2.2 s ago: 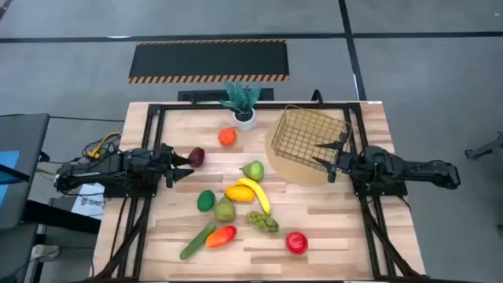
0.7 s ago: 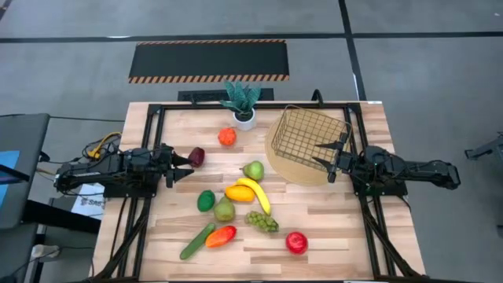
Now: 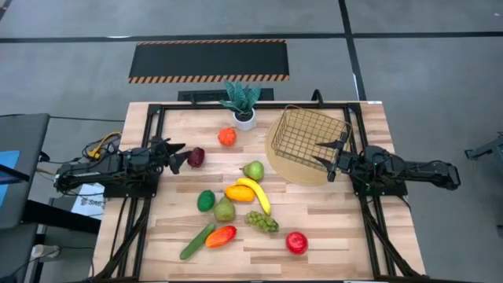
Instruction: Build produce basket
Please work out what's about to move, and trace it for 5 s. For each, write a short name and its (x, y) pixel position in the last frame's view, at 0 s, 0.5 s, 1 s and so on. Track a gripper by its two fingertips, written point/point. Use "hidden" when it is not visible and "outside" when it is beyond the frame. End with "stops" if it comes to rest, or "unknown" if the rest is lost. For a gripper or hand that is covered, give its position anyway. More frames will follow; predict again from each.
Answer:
robot's left gripper: (185, 146)/(191, 152) (185, 146)/(191, 149) (185, 146)/(190, 148) (187, 143)/(189, 143) (190, 139)/(189, 143) (188, 134)/(187, 141) (188, 134)/(189, 141) stops
robot's right gripper: (312, 156)/(315, 144) (313, 154)/(316, 143) (316, 149)/(315, 146) (329, 136)/(325, 132) (310, 154)/(310, 144) (316, 225)/(323, 214) (306, 255)/(312, 240) (305, 247)/(310, 230) (296, 246)/(301, 224) (295, 252)/(300, 230) (296, 252)/(301, 233)

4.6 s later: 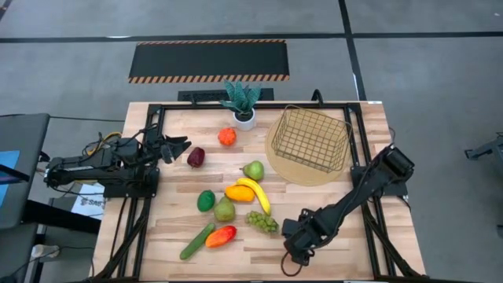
red apple: hidden hidden hidden hidden (302, 126) (297, 129) (296, 129) (297, 124) (321, 139) stops
robot's right gripper: (295, 253)/(300, 231) (297, 251)/(302, 233) (296, 229)/(300, 212) (296, 145)/(308, 134) (293, 128)/(306, 122) (289, 132)/(303, 127) (286, 131)/(303, 125) (287, 126)/(304, 119) (283, 130)/(299, 122) (252, 155)/(261, 138) (249, 176)/(254, 158)

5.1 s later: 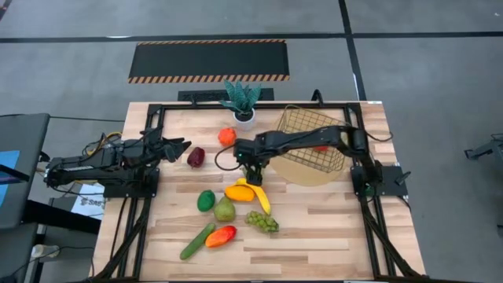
light green pear: (253, 171) (253, 171) (250, 156) (282, 136) (299, 131) (301, 134) (302, 136) (304, 137) (304, 137) (304, 137) hidden
robot's left gripper: (184, 139)/(191, 143) (184, 139)/(191, 142) (184, 139)/(191, 142) (184, 139)/(191, 142) (183, 138)/(190, 141) (182, 137)/(190, 140) (182, 137)/(189, 139) (183, 140)/(190, 142) (183, 140)/(191, 142) (184, 134)/(188, 136) (171, 125)/(178, 127)
robot's right gripper: (251, 178)/(255, 160) (254, 176)/(258, 160) (251, 163)/(255, 149) (282, 134)/(291, 120) (298, 140)/(306, 127) (299, 141)/(306, 129) (299, 142)/(308, 127) (283, 130)/(291, 112) (232, 135)/(236, 113) (203, 156)/(200, 135) (201, 164)/(199, 145)

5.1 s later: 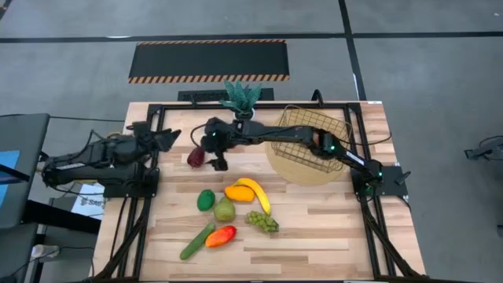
dark purple onion: (196, 157) (196, 157) hidden (252, 169) (253, 170) (254, 170) (256, 168) (263, 148) hidden hidden (320, 158)
robot's left gripper: (172, 130)/(181, 131) (187, 151)/(202, 155) (222, 165)/(233, 172) (231, 171)/(239, 179) (211, 160)/(219, 168) (201, 148)/(209, 155) (202, 148)/(209, 155) (201, 145)/(208, 151) (200, 145)/(208, 150) (199, 141)/(207, 146) (199, 141)/(208, 146)
robot's right gripper: (207, 162)/(205, 143) (243, 139)/(242, 116) (259, 151)/(257, 128) (257, 163)/(256, 143) (249, 170)/(253, 152) (252, 176)/(257, 159) (255, 175)/(259, 163) (259, 155)/(263, 141) (301, 146)/(308, 133) (317, 163)/(325, 152) (318, 164)/(327, 150)

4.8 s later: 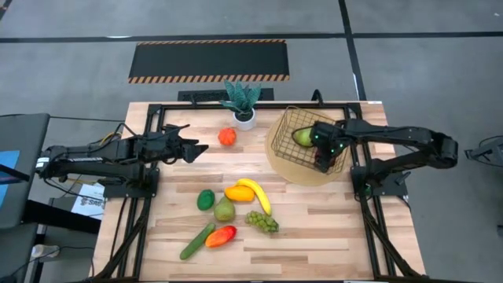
small orange pumpkin: (227, 137) (227, 137) (227, 137) (233, 143) (246, 162) (255, 176) (263, 177) (269, 178) (269, 178) hidden (286, 155)
robot's left gripper: (199, 141)/(207, 146) (201, 138)/(213, 143) (219, 134)/(232, 143) (225, 131)/(237, 141) (248, 163)/(253, 175) (257, 170)/(258, 181) (257, 162)/(258, 169) (252, 156)/(251, 164) stops
robot's right gripper: (318, 163)/(326, 152) (314, 159)/(324, 145) (305, 146)/(316, 132) (305, 148)/(315, 134) (295, 148)/(303, 133) (276, 174)/(275, 153) (276, 183)/(272, 163) (274, 186)/(270, 168) (274, 188)/(270, 171) (272, 187)/(268, 172) (286, 161)/(286, 144)

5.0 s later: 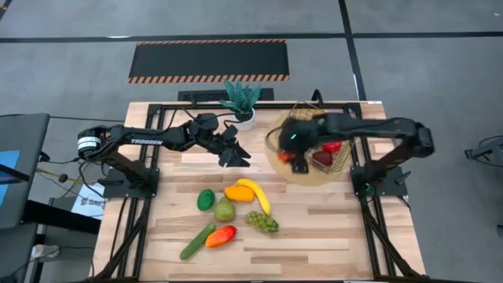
small orange pumpkin: (286, 155) (296, 142) (303, 134) (300, 137) (297, 139) stops
robot's left gripper: (250, 157)/(249, 164) (250, 157)/(249, 163) (249, 159)/(244, 164) (229, 158)/(224, 166) (200, 166)/(202, 177) (194, 178)/(195, 193) (192, 180)/(192, 197) (192, 179)/(192, 196) (192, 173)/(194, 189) (190, 167)/(195, 181) (190, 162)/(196, 175)
robot's right gripper: (286, 161)/(286, 144) (299, 140)/(303, 126) (299, 142)/(304, 127) (294, 141)/(300, 125) (256, 174)/(257, 153) (220, 212)/(220, 189) (221, 218)/(221, 197) (222, 213)/(223, 197) (233, 177)/(236, 161) (290, 131)/(299, 117) (307, 141)/(318, 133)

